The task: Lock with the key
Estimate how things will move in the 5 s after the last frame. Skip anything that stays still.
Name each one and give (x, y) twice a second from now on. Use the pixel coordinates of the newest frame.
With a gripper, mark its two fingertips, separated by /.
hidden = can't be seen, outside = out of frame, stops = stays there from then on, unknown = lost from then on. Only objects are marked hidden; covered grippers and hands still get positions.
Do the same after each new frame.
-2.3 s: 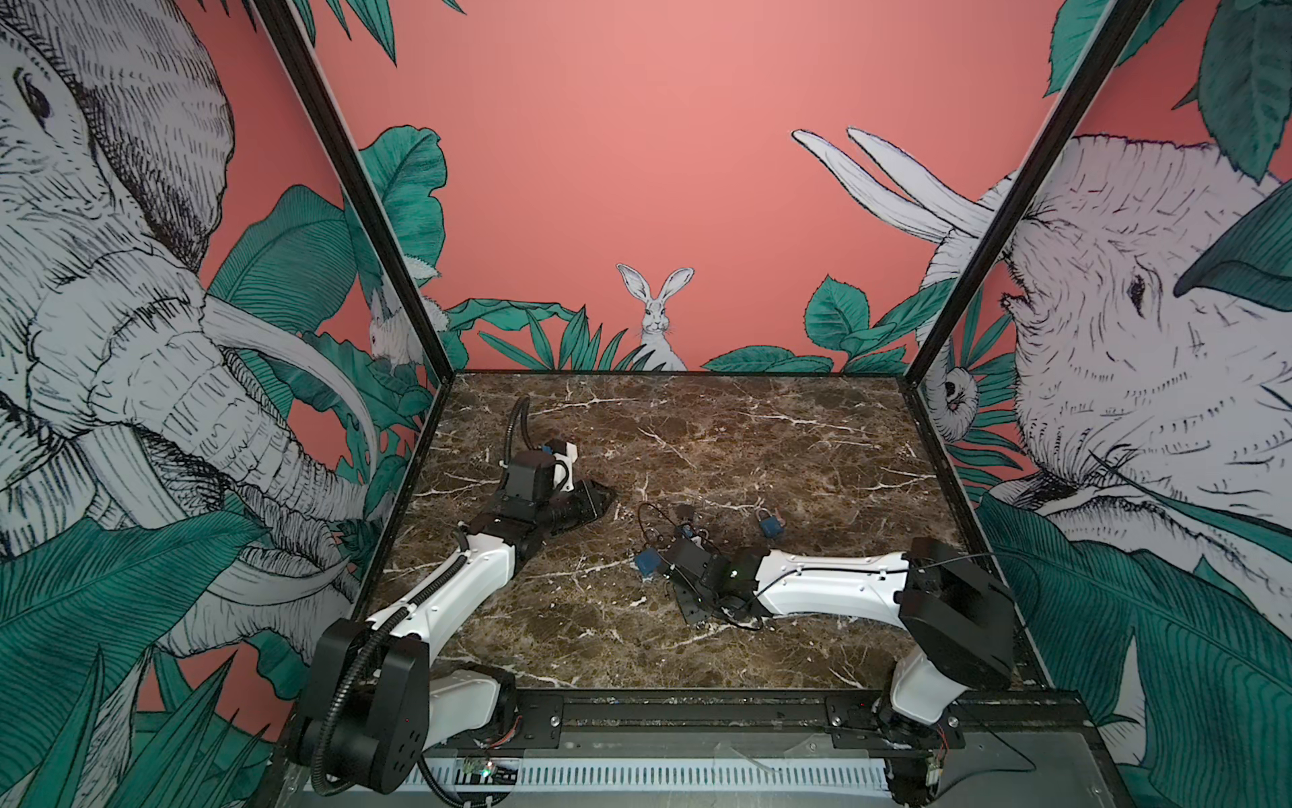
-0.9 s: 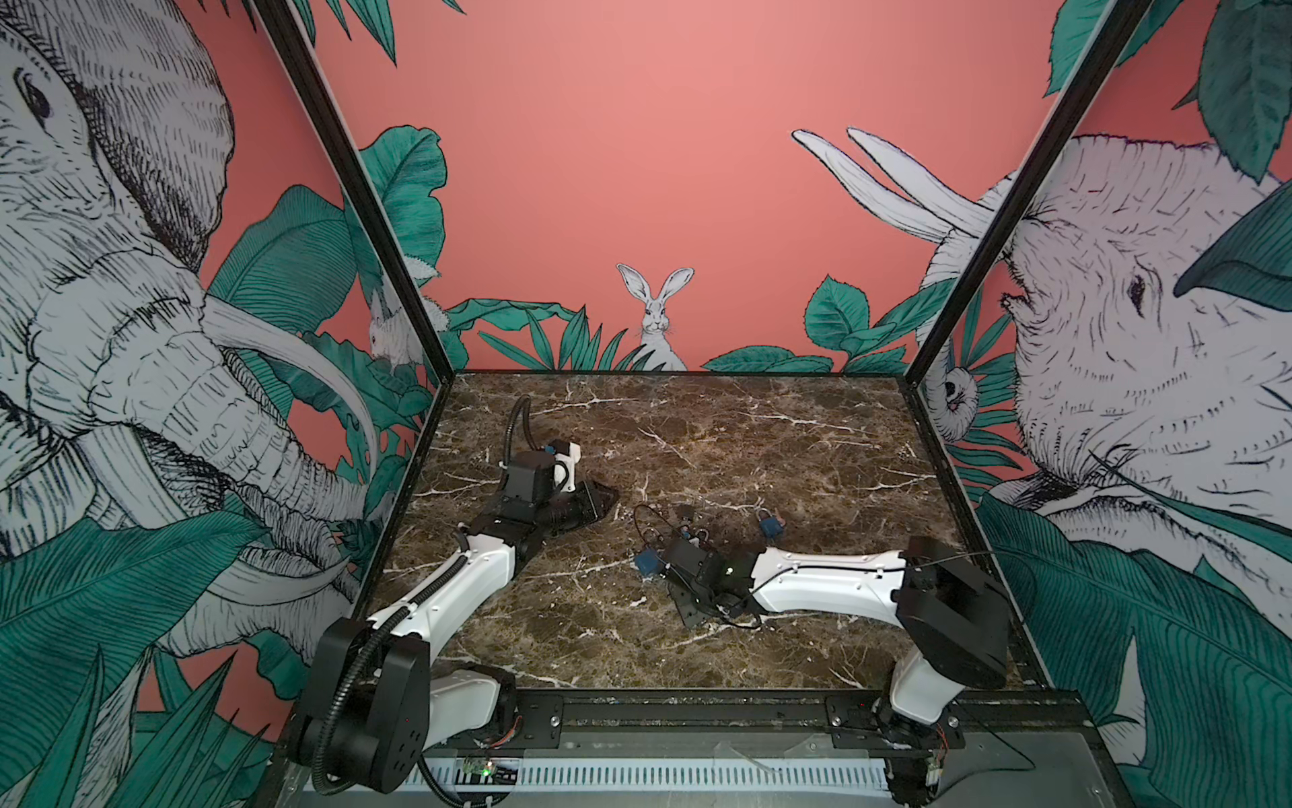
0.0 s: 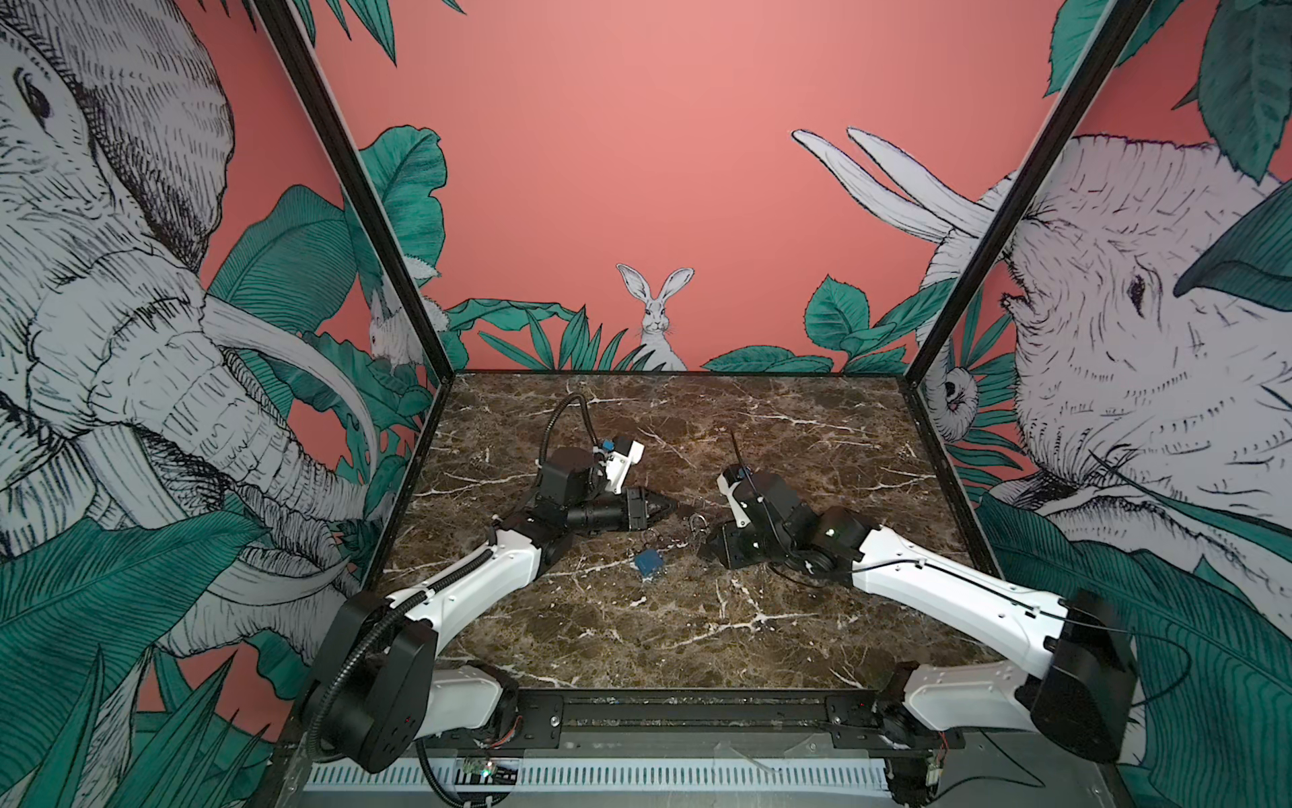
blue padlock: (705, 529) (707, 529) (713, 528) (719, 525) (719, 525) (719, 524) (721, 519) (723, 509) stops
robot's left gripper: (667, 506)/(676, 504) (686, 509)/(694, 508) (695, 511)/(702, 510) (704, 512)/(709, 511) (706, 513)/(709, 513) (708, 515)/(710, 515) (712, 507)/(712, 507) (712, 491)/(713, 491) stops
robot's right gripper: (709, 541)/(723, 539) (713, 541)/(727, 538) (715, 537)/(729, 535) (716, 536)/(730, 534) (718, 534)/(732, 532) (718, 533)/(732, 531) (717, 525)/(742, 522) (724, 533)/(746, 528) (723, 518)/(737, 513) (724, 510)/(735, 506) (725, 507)/(732, 505)

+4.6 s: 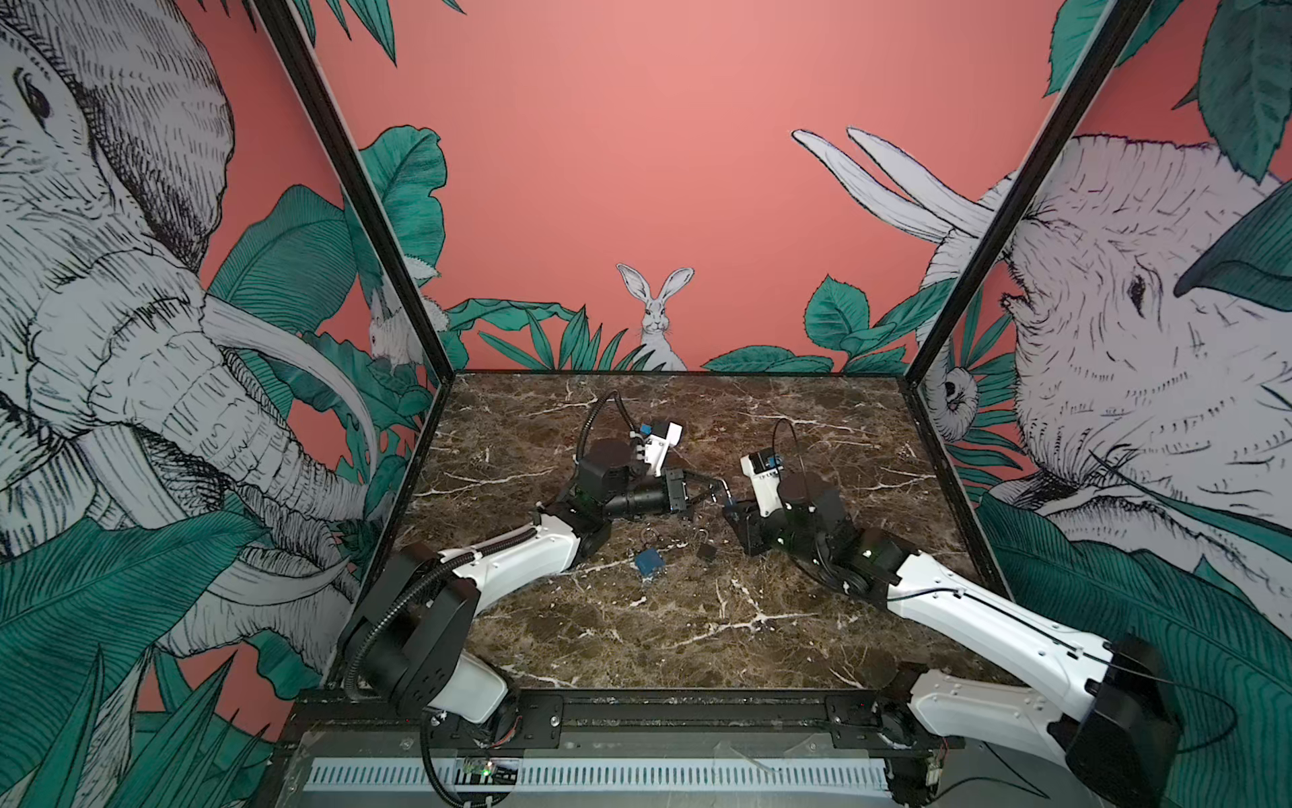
robot's right gripper: (723, 510)/(735, 506) (726, 507)/(728, 506) (725, 511)/(729, 509) (729, 534)/(732, 533) (727, 540)/(728, 539) (725, 538)/(726, 537) (726, 538)/(727, 537) (725, 535)/(726, 535) (723, 531)/(724, 531) stops

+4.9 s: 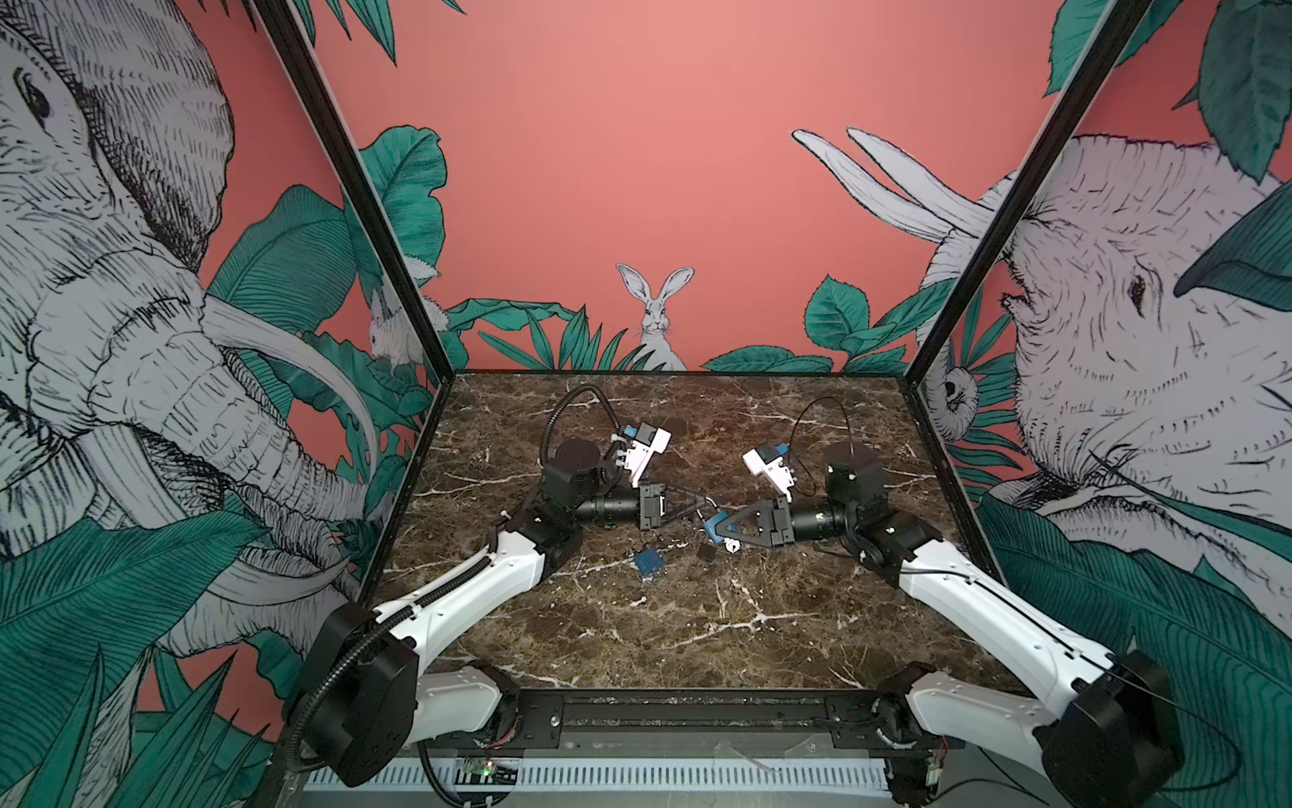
blue padlock: (713, 521) (711, 513) (712, 513) (721, 507) (721, 503) (711, 500) (694, 493) (679, 474) (664, 454) (677, 472) (708, 515)
silver key: (731, 543) (727, 533) (730, 533) (737, 530) (734, 526) (724, 520) (710, 514) (709, 510) (707, 505) hidden hidden
robot's left gripper: (705, 505)/(706, 505) (704, 502)/(705, 502) (702, 501)/(703, 501) (717, 494)/(718, 494) (717, 495)/(719, 495) (706, 492)/(707, 492) (691, 484)/(691, 484) (691, 479)/(691, 478) (677, 462)/(678, 462) (652, 451)/(652, 450) (705, 504)/(706, 504)
robot's right gripper: (718, 528)/(719, 529) (716, 518)/(716, 519) (714, 517)/(715, 518) (726, 515)/(726, 515) (722, 509)/(722, 509) (719, 500)/(721, 500) (720, 506)/(723, 506) (707, 514)/(708, 514) (706, 509)/(706, 509) (723, 521)/(724, 521) (795, 516)/(795, 516)

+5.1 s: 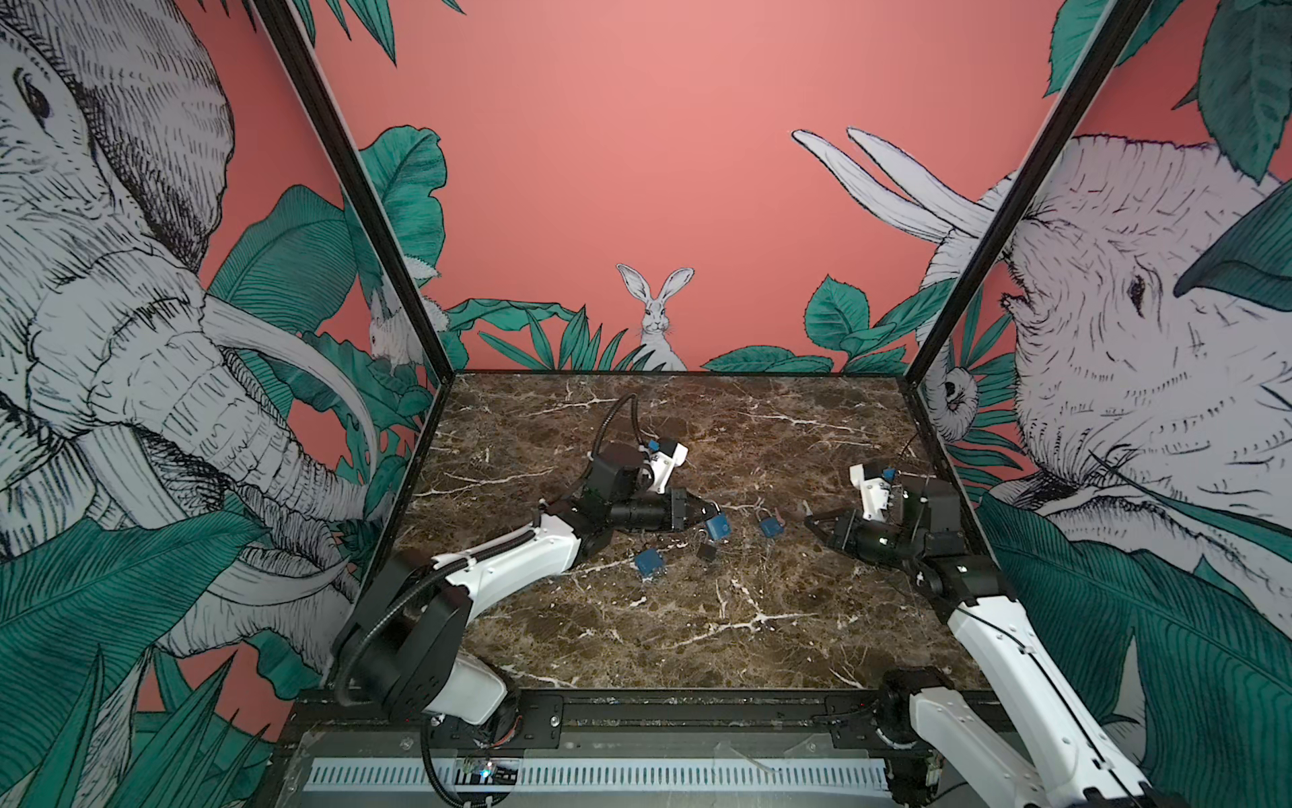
blue padlock: (715, 523) (771, 555) (777, 560) (784, 565) (785, 568) (783, 568) (783, 568) (783, 568) (783, 568) hidden hidden
robot's left gripper: (713, 512)/(714, 512) (771, 543)/(773, 543) (787, 556)/(788, 556) (787, 559)/(789, 559) (780, 558)/(789, 556) (771, 554)/(782, 552) (765, 537)/(776, 536) (752, 544)/(763, 543) (748, 542)/(759, 540) (743, 543)/(755, 541) (700, 501)/(711, 499)
robot's right gripper: (806, 521)/(806, 521) (821, 536)/(821, 536) (820, 546)/(820, 546) (819, 546)/(819, 546) (818, 554)/(818, 554) (814, 569)/(815, 569) (810, 571)/(810, 571) (799, 569)/(799, 569) (797, 566)/(799, 568) (799, 563)/(805, 567) (791, 553)/(798, 556)

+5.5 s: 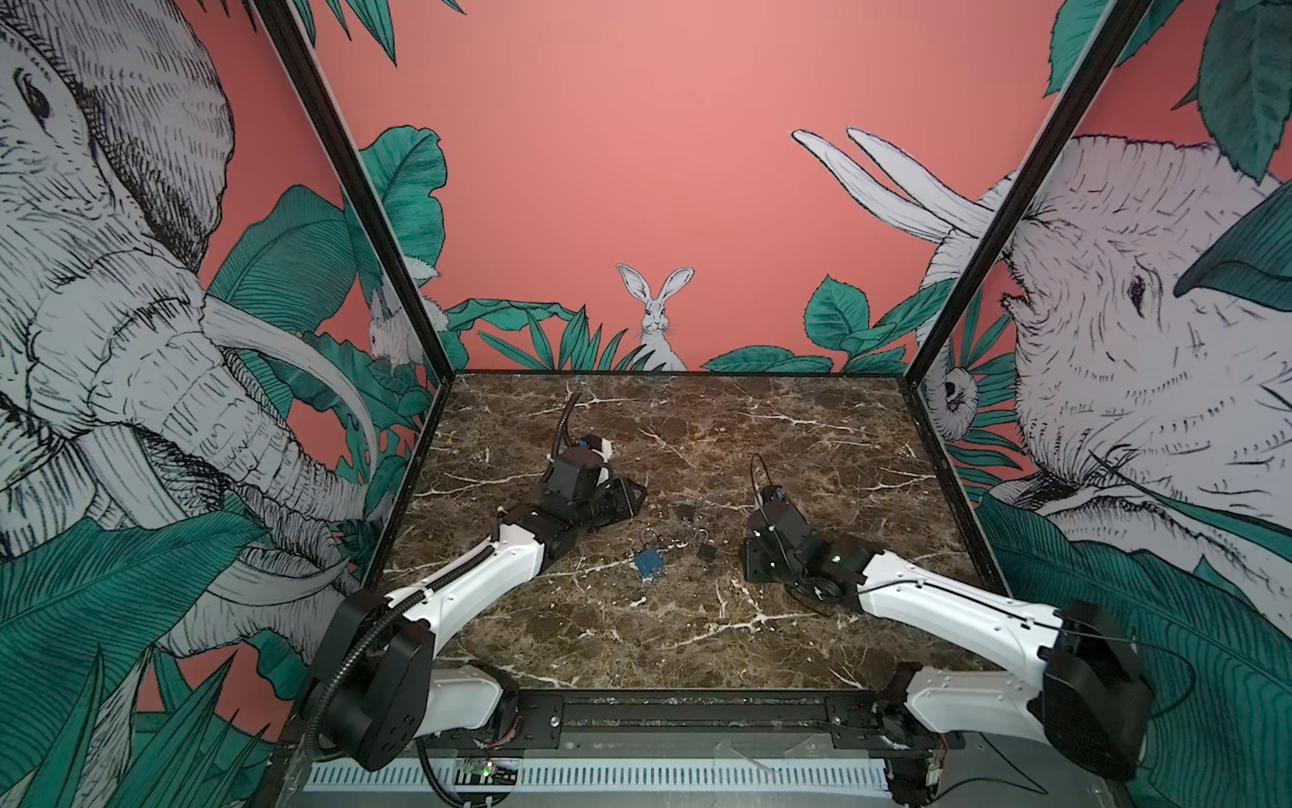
small black padlock: (707, 551) hidden hidden hidden hidden hidden hidden hidden hidden (698, 527) (698, 527)
robot's left gripper: (634, 496)/(645, 492) (621, 508)/(633, 504) (618, 510)/(630, 505) (618, 510)/(630, 505) (617, 509)/(629, 504) (617, 509)/(629, 504) (618, 511)/(630, 506) (620, 509)/(632, 505) (637, 511)/(650, 508) (670, 527)/(682, 525) (677, 523)/(687, 521)
robot's right gripper: (741, 551)/(761, 552) (701, 540)/(730, 543) (695, 540)/(720, 544) (699, 544)/(724, 548) (706, 554)/(728, 555) (709, 552)/(729, 552) (708, 551)/(725, 551) (709, 551)/(721, 550) (700, 535)/(713, 533) stops

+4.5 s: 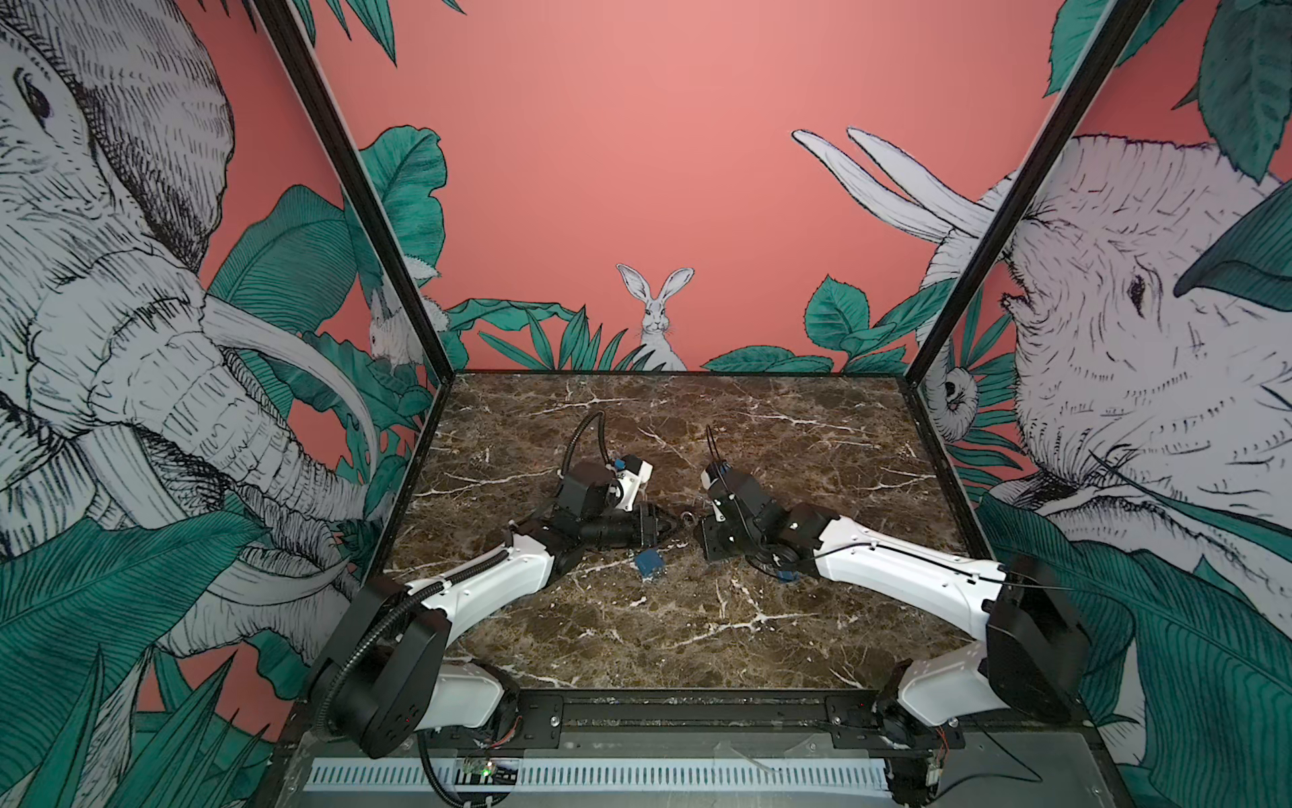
robot's left gripper: (670, 527)/(682, 525) (677, 523)/(687, 521) (680, 520)/(688, 519) (684, 518)/(689, 517) (690, 513)/(690, 513) (682, 499)/(683, 499) (688, 488)/(689, 488) (688, 485)/(689, 485) (689, 485)/(690, 485) (689, 485)/(690, 485) (677, 488)/(686, 485)
robot's right gripper: (696, 532)/(709, 530) (695, 532)/(707, 530) (694, 533)/(706, 531) (694, 533)/(706, 531) (691, 532)/(710, 528) (701, 531)/(723, 527) (691, 518)/(708, 513) stops

